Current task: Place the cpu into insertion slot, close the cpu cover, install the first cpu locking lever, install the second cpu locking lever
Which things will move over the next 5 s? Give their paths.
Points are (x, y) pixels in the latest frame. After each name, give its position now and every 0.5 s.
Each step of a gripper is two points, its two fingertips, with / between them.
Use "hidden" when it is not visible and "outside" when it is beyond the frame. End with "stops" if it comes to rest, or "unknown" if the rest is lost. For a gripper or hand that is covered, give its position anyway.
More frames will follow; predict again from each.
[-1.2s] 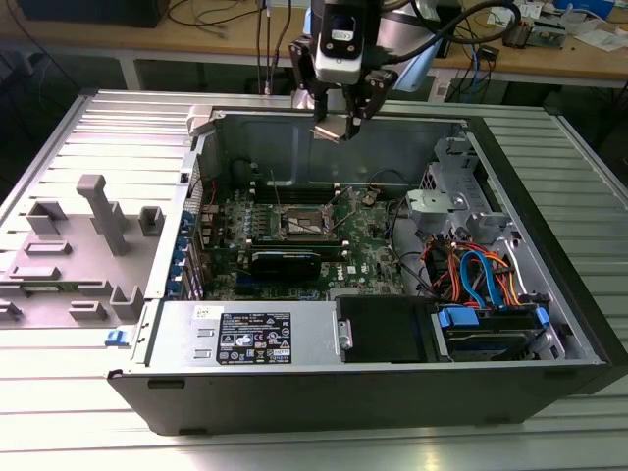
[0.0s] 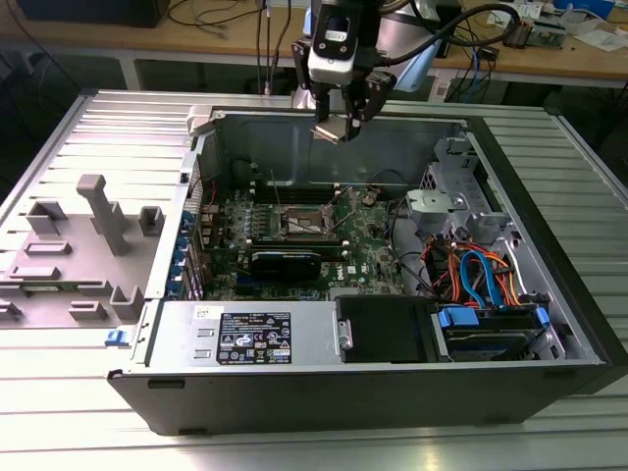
gripper: (348, 138)/(323, 123) (348, 138)/(324, 123) (348, 139)/(324, 124) (348, 139)/(325, 124) (348, 140)/(325, 124) (348, 142)/(326, 126) (346, 145)/(328, 128) (346, 147)/(329, 129) stops

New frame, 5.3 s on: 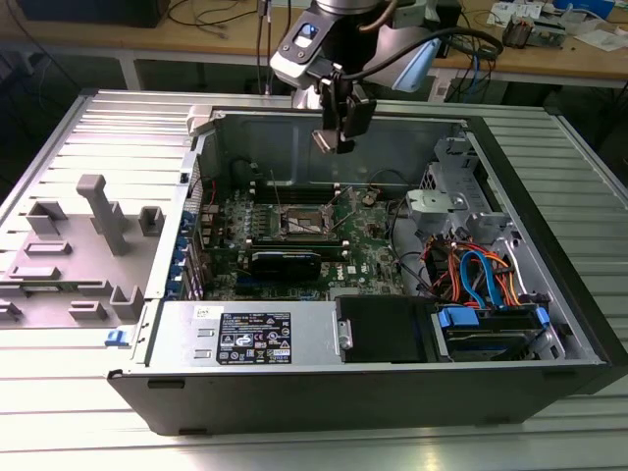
gripper: (342, 151)/(330, 132) (341, 152)/(329, 132) (341, 152)/(329, 132) (341, 152)/(330, 132) (341, 153)/(331, 133) (339, 156)/(332, 136) (337, 157)/(333, 137) (336, 158)/(332, 138) (335, 159)/(332, 139) stops

